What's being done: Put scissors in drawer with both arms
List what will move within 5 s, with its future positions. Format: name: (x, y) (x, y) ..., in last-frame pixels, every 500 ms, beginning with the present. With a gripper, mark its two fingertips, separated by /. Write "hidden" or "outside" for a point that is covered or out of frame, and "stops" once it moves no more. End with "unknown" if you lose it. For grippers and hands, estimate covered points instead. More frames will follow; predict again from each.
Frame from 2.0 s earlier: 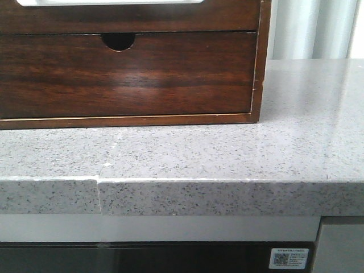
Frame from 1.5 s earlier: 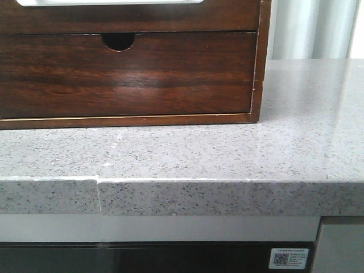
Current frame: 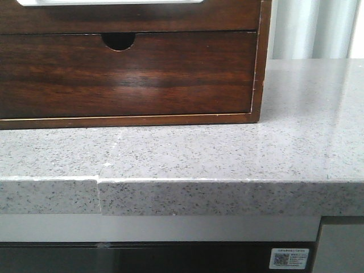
dark wooden drawer with white handle: (130, 16) (130, 16) (130, 16) (130, 16) (130, 16) (130, 16) (130, 16) (130, 16) (130, 16) (131, 15) (138, 16)
left gripper: outside outside outside outside outside outside (29, 28)/(24, 21) (61, 17)/(56, 9) (69, 9)/(64, 3) (68, 4)/(64, 0) outside

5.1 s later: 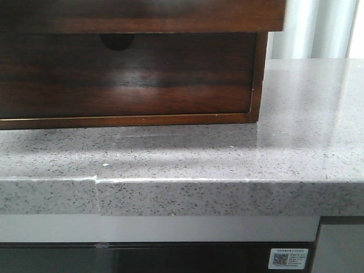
dark wooden drawer with white handle: (141, 16) (154, 14) (156, 31) stops

